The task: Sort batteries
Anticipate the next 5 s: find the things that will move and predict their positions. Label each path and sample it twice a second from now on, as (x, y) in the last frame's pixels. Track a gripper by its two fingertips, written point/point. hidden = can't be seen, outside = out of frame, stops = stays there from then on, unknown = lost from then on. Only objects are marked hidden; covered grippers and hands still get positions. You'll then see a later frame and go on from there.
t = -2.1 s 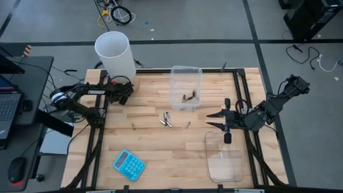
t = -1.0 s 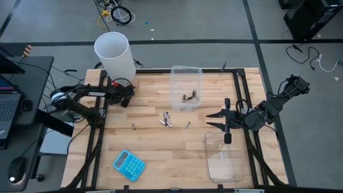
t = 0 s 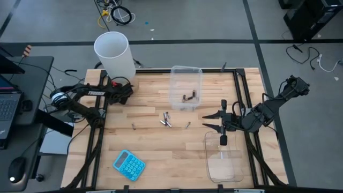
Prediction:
robot's left gripper: (111, 93)/(111, 93) (113, 97)/(113, 97) (112, 96)/(112, 96) (110, 96)/(110, 96) (109, 96)/(109, 96) (111, 97)/(111, 97) (116, 97)/(116, 97) (118, 94)/(118, 94) (119, 100)/(119, 100) (121, 97)/(121, 97) (120, 98)/(122, 98)

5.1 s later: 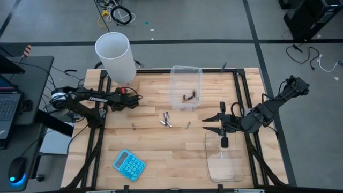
robot's left gripper: (119, 97)/(121, 98) (122, 97)/(124, 97) (121, 96)/(123, 96) (120, 97)/(122, 97) (120, 96)/(122, 97) (123, 100)/(123, 100) (126, 103)/(126, 103) (118, 98)/(119, 98) (115, 96)/(118, 97) (120, 96)/(120, 96) (138, 105)/(138, 105)

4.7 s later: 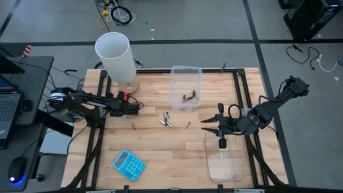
robot's left gripper: (122, 98)/(122, 98) (135, 102)/(135, 102) (123, 101)/(123, 101) (116, 96)/(116, 96) (114, 94)/(114, 94) (117, 90)/(117, 90) (117, 90)/(117, 90) (118, 89)/(118, 89) (120, 92)/(120, 92) (120, 94)/(120, 94) (117, 98)/(118, 98)
robot's right gripper: (201, 128)/(201, 123) (203, 120)/(203, 115) (199, 97)/(201, 93) stops

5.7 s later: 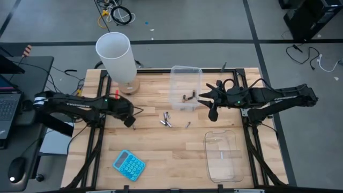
robot's left gripper: (127, 115)/(127, 115) (120, 116)/(123, 118) (121, 118)/(124, 123) (122, 120)/(125, 126) (121, 123)/(123, 126) (123, 125)/(123, 125) (128, 124)/(128, 125) (146, 112)/(146, 113) (162, 98)/(162, 98) (172, 87)/(173, 88) (176, 87)/(176, 87)
robot's right gripper: (198, 100)/(199, 96) (198, 101)/(199, 97) (198, 101)/(199, 97) (198, 101)/(199, 97) (198, 101)/(199, 97) (198, 102)/(199, 98) (198, 102)/(199, 98) (199, 101)/(200, 97) (204, 99)/(205, 95) stops

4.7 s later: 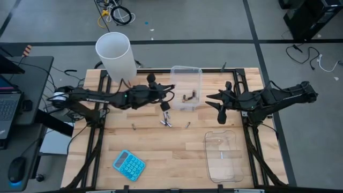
robot's left gripper: (173, 85)/(173, 86) (177, 87)/(178, 87) (176, 91)/(177, 91) (177, 94)/(177, 94) (177, 96)/(177, 96) (177, 96)/(177, 96) (177, 96)/(177, 96) (177, 95)/(177, 96) (176, 95)/(178, 97) (182, 92)/(183, 95) (163, 108)/(164, 112)

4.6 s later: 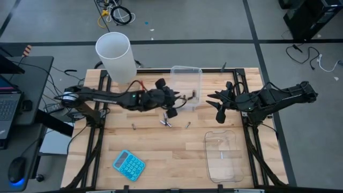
robot's left gripper: (180, 93)/(181, 96) (157, 113)/(158, 116) (143, 122)/(144, 125) (140, 120)/(141, 123) (143, 123)/(145, 125) (141, 126)/(142, 129) stops
robot's right gripper: (206, 101)/(208, 97) (206, 101)/(207, 97) (198, 109)/(199, 104) (183, 115)/(183, 110) (173, 125)/(173, 120) (170, 127)/(170, 122) (168, 124)/(169, 120) (169, 126)/(170, 122) stops

